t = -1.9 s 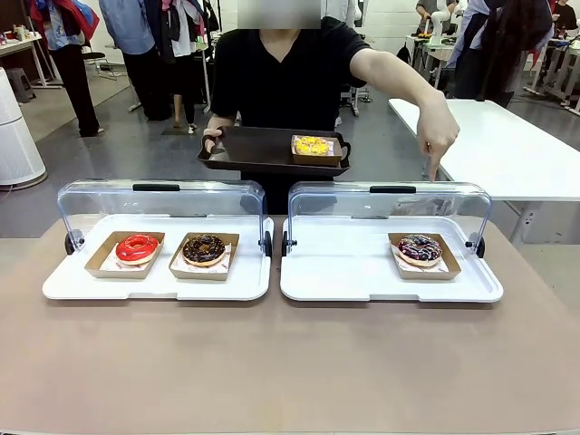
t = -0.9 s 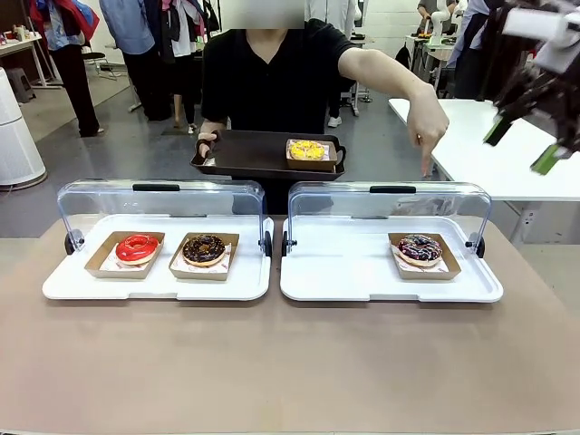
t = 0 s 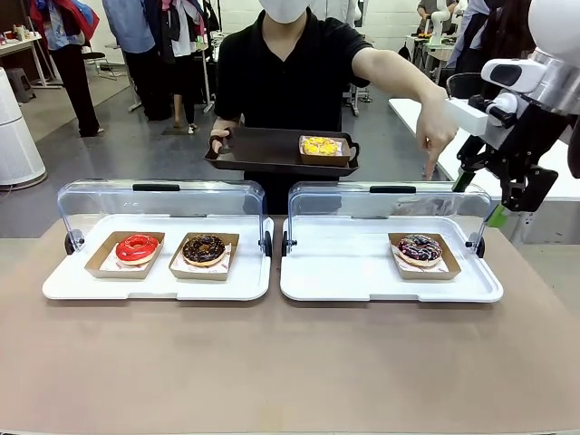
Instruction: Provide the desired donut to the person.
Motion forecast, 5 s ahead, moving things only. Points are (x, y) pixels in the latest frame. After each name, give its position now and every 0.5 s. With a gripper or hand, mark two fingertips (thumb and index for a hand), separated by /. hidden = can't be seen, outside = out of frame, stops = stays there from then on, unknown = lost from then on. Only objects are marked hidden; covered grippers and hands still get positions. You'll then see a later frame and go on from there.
robot's right gripper: (454, 192)/(484, 224) (453, 195)/(483, 226) (439, 238)/(454, 271) (419, 264)/(436, 297) (418, 264)/(435, 297) (418, 266)/(434, 299) (411, 264)/(419, 292) (402, 260)/(411, 287) stops

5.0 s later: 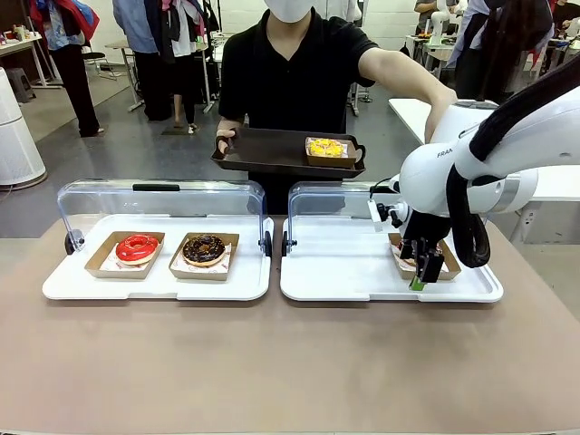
chocolate donut with pastel sprinkles in paper box: (423, 255) (423, 255) (423, 255) (423, 256) (421, 257) (423, 260) (419, 264) (435, 254) (449, 217) (453, 193) (450, 190)
human hand on the left: (234, 133)/(224, 150) (234, 133)/(224, 150) (235, 133)/(224, 150) (236, 134)/(225, 151) (237, 134)/(227, 151) (235, 133)/(224, 150) (233, 132)/(222, 150) (230, 134)/(221, 150) (227, 133)/(219, 149) (218, 135)/(213, 152) (208, 140)/(205, 158)
human hand on the right: (429, 154)/(437, 182) (429, 154)/(437, 182) (423, 148)/(430, 164) (398, 143)/(405, 155) (364, 141)/(371, 160) (361, 138)/(365, 157) (359, 136)/(364, 154) (358, 137)/(365, 153) (358, 137)/(365, 151) (360, 138)/(366, 153) (364, 141)/(369, 157)
robot's right gripper: (403, 259)/(413, 288) (403, 263)/(412, 291) (406, 263)/(415, 291) (407, 272)/(411, 287) (407, 277)/(410, 285) (407, 279)/(408, 280) (404, 279)/(404, 280) (419, 277)/(419, 278) (436, 227)/(436, 227) (429, 198)/(429, 199) (429, 196)/(429, 196)

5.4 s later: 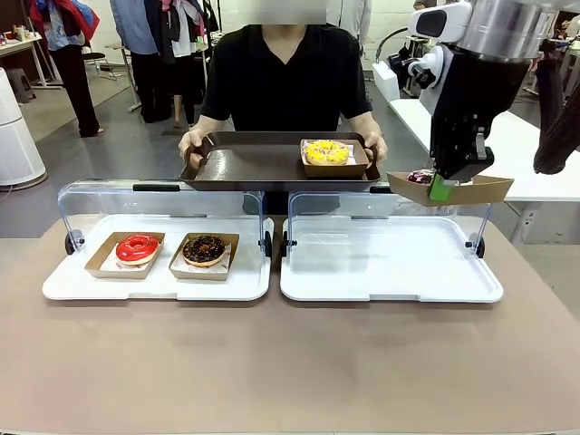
chocolate donut with pastel sprinkles in paper box: (449, 187) (449, 187) (447, 185) (366, 112) (273, 106) (260, 133) (253, 146) (253, 145) (251, 149) (251, 157) (249, 165)
robot's right gripper: (429, 196)/(429, 196) (429, 196)/(429, 196) (427, 195)/(427, 195) (339, 128)/(339, 128) (244, 116)/(244, 117) (228, 146)/(228, 147) (225, 154)/(225, 155) (225, 154)/(225, 155) (222, 157)/(222, 157) (225, 165)/(224, 166) (225, 158)/(220, 169)

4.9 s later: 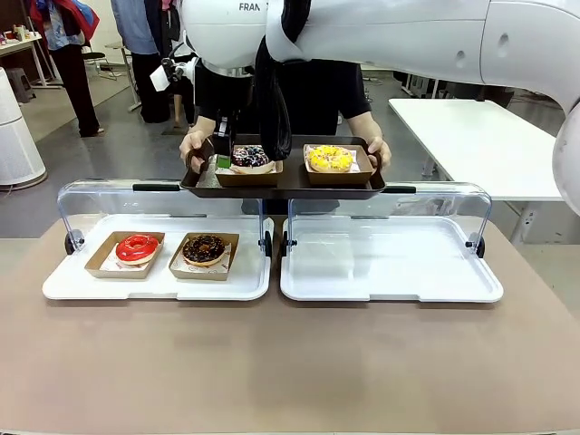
chocolate donut with pastel sprinkles in paper box: (249, 165) (246, 164) (242, 163) (244, 160) (266, 144) (328, 132) (377, 128) (427, 124) (446, 130) (469, 139) (490, 148)
dark brown serving tray: (283, 167) (280, 167) (275, 166) (277, 163) (300, 148) (354, 135) (387, 128) (420, 121) (435, 126) (456, 135) (477, 144)
yellow donut in paper box: (336, 163) (333, 162) (329, 161) (330, 159) (347, 144) (389, 126) (408, 117) (427, 109) (427, 115) (445, 123) (466, 131)
human hand on the left: (198, 147)/(198, 166) (195, 148)/(195, 166) (190, 148)/(190, 166) (192, 144)/(192, 163) (216, 130)/(216, 149) (276, 127)/(282, 145) (342, 129)/(349, 144) (408, 131)/(416, 142) (446, 142)/(444, 152) (477, 155)/(470, 164) (499, 164)/(497, 173)
human hand on the right: (370, 150)/(374, 166) (366, 150)/(372, 165) (362, 149)/(366, 163) (362, 145)/(368, 161) (374, 128)/(382, 143) (399, 111)/(409, 117) (402, 104)/(413, 108) (405, 98)/(418, 99) (399, 104)/(410, 106) (416, 111)/(426, 114) (438, 119)/(449, 122)
robot's right gripper: (227, 151)/(219, 170) (225, 148)/(217, 170) (227, 145)/(218, 171) (275, 113)/(273, 141) (408, 141)/(415, 175) (442, 152)/(449, 188) (441, 151)/(448, 188) (441, 151)/(448, 188) (441, 151)/(448, 188) (460, 137)/(463, 169) (542, 105)/(557, 122)

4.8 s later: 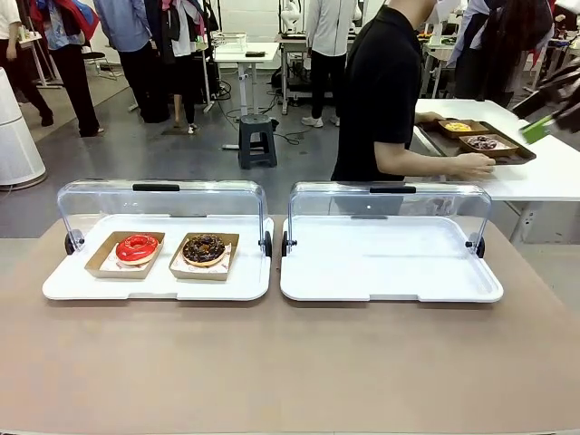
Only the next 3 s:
chocolate donut with pastel sprinkles in paper box: (487, 145) (496, 152) (506, 159) stops
dark brown serving tray: (473, 141) (483, 148) (492, 154) stops
yellow donut in paper box: (462, 129) (471, 135) (479, 141) stops
human hand on the left: (495, 161)/(491, 170) (506, 167)/(506, 177) (517, 173)/(520, 184) stops
human hand on the right: (435, 116)/(445, 120) (444, 123)/(454, 126) (452, 130)/(463, 131) stops
robot's right gripper: (511, 114)/(516, 136) (578, 121)/outside (577, 139)/outside outside stops

